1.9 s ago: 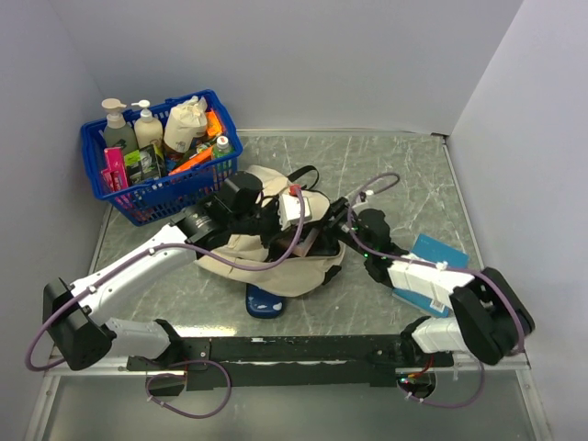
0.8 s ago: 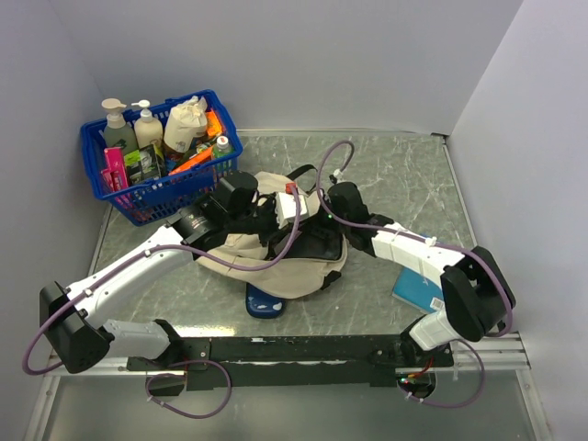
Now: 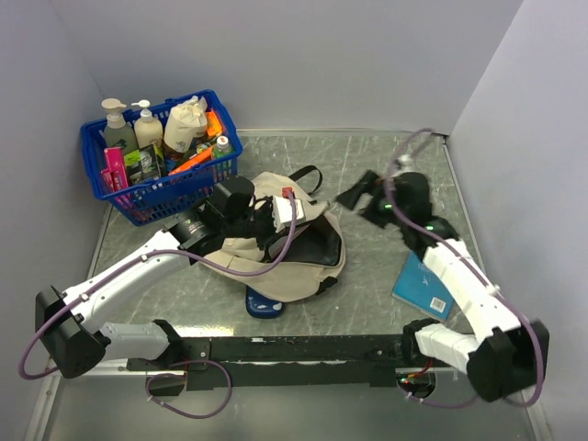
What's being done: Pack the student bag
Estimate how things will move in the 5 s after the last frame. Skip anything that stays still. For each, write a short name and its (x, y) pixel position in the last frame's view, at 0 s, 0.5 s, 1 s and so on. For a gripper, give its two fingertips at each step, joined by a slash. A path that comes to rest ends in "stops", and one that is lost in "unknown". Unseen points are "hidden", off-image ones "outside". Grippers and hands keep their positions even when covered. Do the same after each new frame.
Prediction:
beige backpack: (272, 239) (272, 241) (270, 243) (269, 244) (269, 244) (269, 244) (269, 244) (269, 244) (269, 244) (263, 241) (258, 239)
teal blue book: (430, 277) (430, 277) (430, 277) (428, 276) (412, 269) (387, 260) (384, 259) (381, 258) (376, 256) (354, 245) (338, 237)
robot's left gripper: (294, 231)/(294, 232) (291, 234)/(291, 235) (287, 230)/(288, 238) (291, 177)/(303, 207) (340, 185)/(351, 207) (357, 204)/(366, 217) (355, 230)/(365, 237) (354, 228)/(364, 234) (355, 234)/(364, 239) (346, 224)/(354, 228) (329, 215)/(337, 219)
robot's right gripper: (337, 199)/(358, 212) (436, 240)/(453, 269) (459, 265)/(471, 293) (457, 267)/(468, 294) (437, 253)/(446, 279) (403, 243)/(415, 268) (411, 244)/(422, 270) (399, 242)/(413, 266) (384, 241)/(401, 263) (367, 238)/(384, 258) (343, 231)/(358, 251)

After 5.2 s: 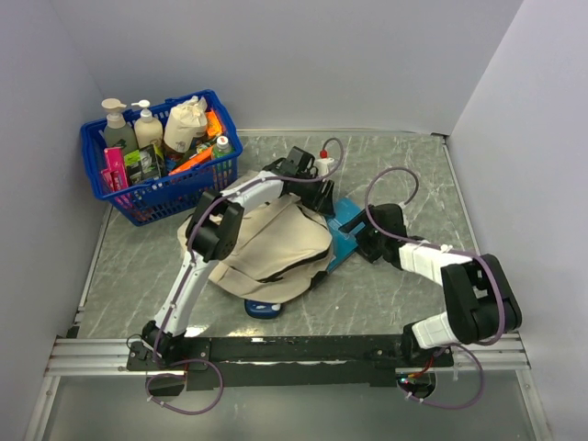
teal blue book: (335, 236) (334, 234) (341, 233) (357, 229) (365, 234) (373, 246) (366, 255) (345, 262) (321, 256) (306, 233) (291, 229)
robot's left gripper: (328, 214)/(335, 218) (326, 212)/(332, 217) (329, 215)/(336, 221) (322, 196)/(325, 228) (299, 251)/(295, 285) (301, 222)/(304, 253) (300, 242)/(300, 242) (299, 218)/(299, 218) (300, 224)/(300, 224) (302, 228)/(302, 228) (302, 231)/(302, 231)
robot's right gripper: (340, 230)/(355, 251) (332, 217)/(341, 234) (334, 227)/(337, 232) (355, 225)/(360, 230) (364, 230)/(369, 236) (370, 241)/(375, 246) (363, 252)/(367, 257) (344, 255)/(346, 261) (321, 249)/(322, 255) (307, 222)/(308, 228) (294, 221)/(297, 226)

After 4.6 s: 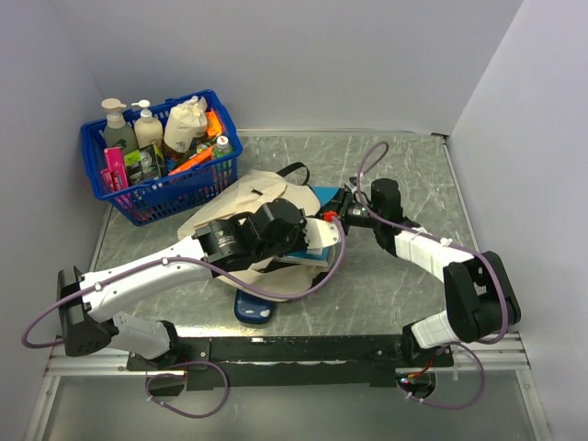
teal blue book: (303, 227) (288, 230) (277, 235) (273, 239) (274, 241) (274, 241) (274, 240) (274, 240) hidden hidden hidden
robot's left gripper: (302, 229)/(302, 229) (303, 233)/(303, 233) (305, 232)/(305, 232) (307, 233)/(307, 233) (308, 233)/(308, 233) (309, 232)/(309, 232) (310, 231)/(310, 231) (310, 232)/(310, 232) (309, 232)/(309, 232) (307, 231)/(307, 231) (294, 203)/(294, 203)
robot's right gripper: (305, 218)/(307, 224) (284, 223)/(287, 228) (260, 220)/(270, 229) (278, 237)/(295, 245) (290, 244)/(298, 247) (291, 240)/(296, 242) (313, 245)/(313, 245) (321, 256)/(321, 256) (303, 246)/(303, 246) (274, 225)/(277, 228) (322, 238)/(333, 235)

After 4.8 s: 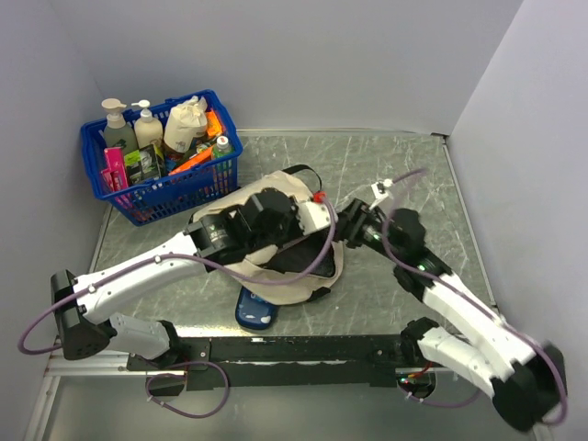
beige backpack: (268, 238) (269, 234) (270, 230) (271, 227) (273, 222) (276, 217) stops
dark blue patterned pencil case: (261, 291) (261, 291) (261, 291) (261, 291) (274, 291) (289, 291) (311, 288) stops
robot's left gripper: (299, 218)/(299, 218) (284, 196)/(293, 209) (249, 239)/(251, 247) (229, 283)/(230, 284) (227, 290)/(227, 290) (247, 288)/(247, 288) (287, 291)/(287, 291) (290, 290)/(290, 290) (287, 290)/(287, 290) (289, 294)/(289, 294) (302, 287)/(302, 287)
robot's right gripper: (313, 223)/(324, 227) (318, 298)/(329, 289) (290, 324)/(304, 311) (279, 299)/(296, 288) (278, 292)/(296, 284) (290, 287)/(308, 283) (311, 285)/(329, 282) (310, 289)/(325, 287) (310, 290)/(322, 286) (308, 293)/(320, 291) (310, 283)/(314, 283)

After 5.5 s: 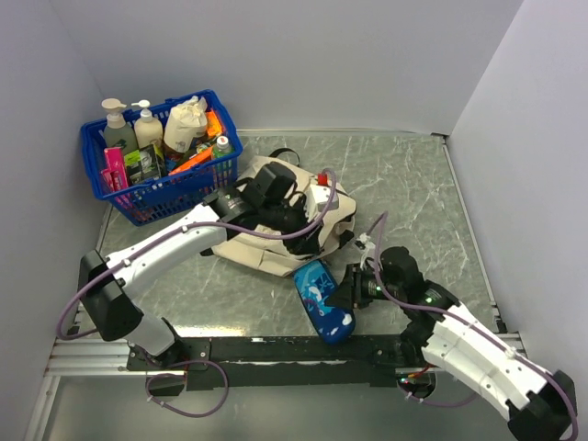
dark blue patterned pencil case: (323, 300) (355, 304) (383, 291) (383, 279) (387, 277) (382, 269) (365, 250) (340, 239) (324, 234) (317, 234) (319, 234)
robot's left gripper: (317, 241)/(320, 253) (338, 226)/(347, 246) (351, 220)/(356, 233) (339, 211)/(347, 232) (345, 221)/(352, 241) (329, 217)/(329, 218) (329, 216)/(329, 216) (324, 230)/(324, 230) stops
robot's right gripper: (325, 301)/(330, 299) (354, 305)/(361, 305) (380, 291)/(389, 293) (379, 278)/(388, 280) (382, 276)/(391, 279) (384, 274)/(393, 277) (366, 249)/(374, 253) (341, 218)/(348, 223) (320, 221)/(327, 225) (317, 236)/(335, 245) (352, 217)/(356, 220)

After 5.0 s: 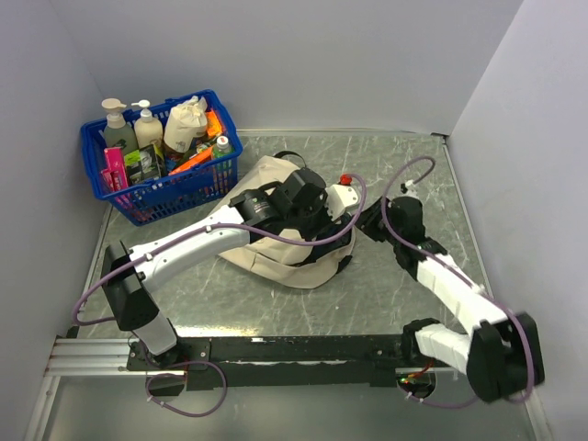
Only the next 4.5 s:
robot's left gripper: (327, 230)/(327, 230) (327, 230)/(327, 230) (327, 225)/(328, 228) (306, 215)/(314, 230) (282, 244)/(285, 253) (282, 243)/(284, 252) (279, 241)/(281, 250) (277, 265)/(279, 276) (288, 266)/(288, 277) (291, 266)/(291, 272)
robot's right gripper: (352, 217)/(356, 220) (339, 218)/(341, 219) (331, 229)/(339, 235) (335, 262)/(340, 262) (321, 272)/(331, 265) (303, 278)/(314, 261) (305, 274)/(310, 268) (309, 273)/(309, 273) (310, 280)/(310, 280) (307, 284)/(310, 281)

